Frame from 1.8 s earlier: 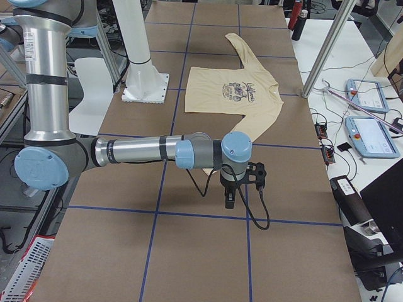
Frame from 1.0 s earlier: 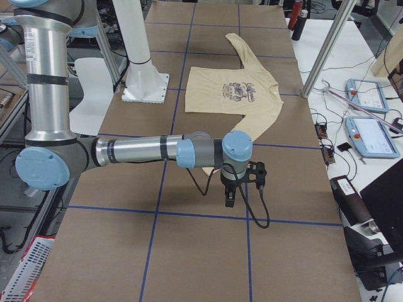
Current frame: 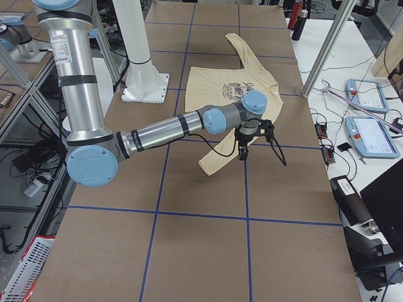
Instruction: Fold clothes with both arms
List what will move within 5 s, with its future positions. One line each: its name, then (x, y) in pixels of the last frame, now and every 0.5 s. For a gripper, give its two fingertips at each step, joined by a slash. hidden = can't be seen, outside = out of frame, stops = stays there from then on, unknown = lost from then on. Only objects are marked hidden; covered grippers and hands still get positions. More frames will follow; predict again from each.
robot's right gripper: (238, 141)/(240, 159) (227, 142)/(230, 159) (220, 146)/(223, 162) (213, 155)/(217, 171) (210, 156)/(213, 172) (208, 159)/(211, 174) (206, 162)/(209, 177) (206, 163)/(209, 178) (206, 164)/(208, 172) (210, 160)/(210, 160) (225, 140)/(225, 141)

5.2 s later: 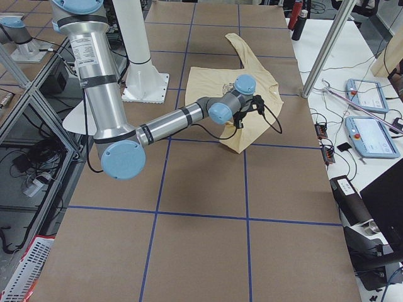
pale yellow long-sleeved shirt: (239, 98) (239, 94) (239, 92) (239, 89) stops
robot's left gripper: outside/(236, 0) outside outside outside outside/(238, 0) outside/(242, 1) outside/(245, 1) outside/(246, 1) outside/(247, 1) outside/(247, 3) (240, 9)/(240, 13)
robot's right gripper: (235, 126)/(235, 126) (251, 89)/(251, 89) (264, 56)/(264, 56) (265, 45)/(265, 45) (259, 52)/(260, 53) (254, 59)/(254, 59) (256, 59)/(256, 59) (257, 55)/(257, 56) (255, 47)/(259, 55) (252, 49)/(256, 59) (245, 63)/(247, 73)

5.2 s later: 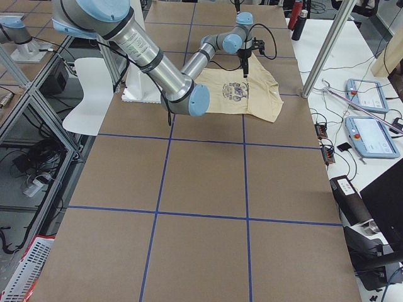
robot's left gripper: (237, 15)/(238, 20) (234, 24)/(235, 29) (232, 29)/(233, 35) (231, 31)/(232, 37) (231, 33)/(231, 38) (231, 35)/(231, 38) (231, 37)/(231, 37) (231, 37)/(231, 37) (240, 30)/(240, 30) (248, 28)/(248, 28) (254, 21)/(254, 21)
robot's right gripper: (244, 70)/(245, 80) (245, 78)/(246, 88) (242, 82)/(244, 93) (241, 83)/(244, 94) (241, 83)/(244, 94) (241, 83)/(244, 94) (242, 83)/(244, 94) (243, 84)/(245, 95) (243, 92)/(245, 103) (241, 98)/(244, 111) (241, 102)/(243, 114)

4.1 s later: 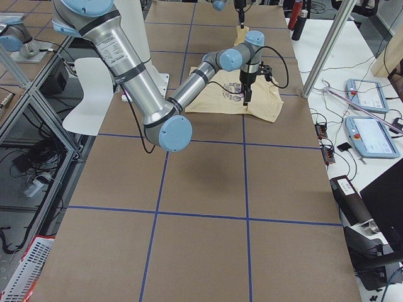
robot's left gripper: (242, 30)/(242, 30) (249, 27)/(249, 27) (254, 20)/(254, 20) (255, 25)/(255, 25) (260, 38)/(260, 38) (264, 56)/(264, 56) (257, 71)/(257, 71) (251, 86)/(251, 86) (246, 95)/(246, 95) (248, 96)/(248, 96) (248, 98)/(248, 98)
robot's right gripper: (243, 93)/(245, 105) (241, 99)/(244, 111) (240, 103)/(243, 115) (240, 106)/(243, 118) (241, 106)/(243, 119) (242, 107)/(244, 119) (242, 107)/(243, 120) (241, 107)/(243, 120) (241, 107)/(243, 120) (241, 105)/(242, 118) (241, 104)/(242, 117)

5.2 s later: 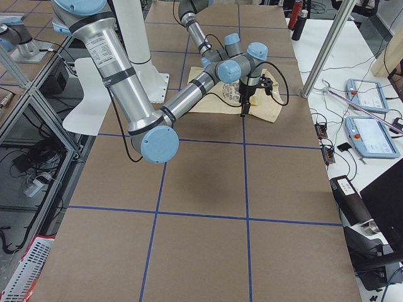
robot's left gripper: (248, 99)/(248, 99) (250, 100)/(250, 100) (251, 100)/(251, 100) (254, 97)/(255, 98) (256, 94)/(256, 94) (253, 92)/(252, 92) (249, 93)/(249, 93) (244, 86)/(242, 89) (236, 75)/(235, 78) (224, 59)/(223, 63) (217, 53)/(216, 56)
robot's right gripper: (241, 103)/(242, 116) (240, 103)/(242, 116) (241, 102)/(243, 115) (242, 101)/(243, 114) (243, 99)/(244, 113) (243, 99)/(245, 112) (244, 99)/(245, 112) (244, 99)/(246, 112) (241, 97)/(242, 110) (227, 93)/(226, 106) (209, 93)/(207, 105)

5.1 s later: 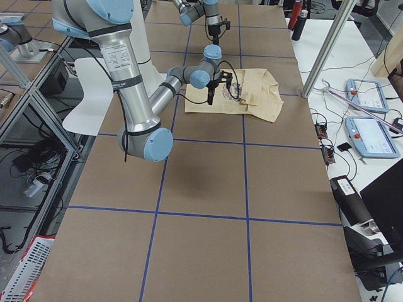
robot's left gripper: (217, 53)/(216, 56) (216, 53)/(215, 57) (215, 54)/(214, 58) (215, 55)/(213, 59) (215, 55)/(213, 59) (215, 55)/(213, 59) (214, 56)/(213, 60) (205, 62)/(204, 66) (198, 64)/(198, 70) (193, 67)/(192, 73) (192, 69)/(191, 73)
robot's right gripper: (207, 93)/(205, 105) (196, 97)/(193, 108) (191, 102)/(188, 112) (189, 104)/(187, 114) (188, 106)/(186, 115) (187, 110)/(186, 113) (187, 108)/(187, 109) (187, 106)/(187, 106) (187, 104)/(187, 104) stops

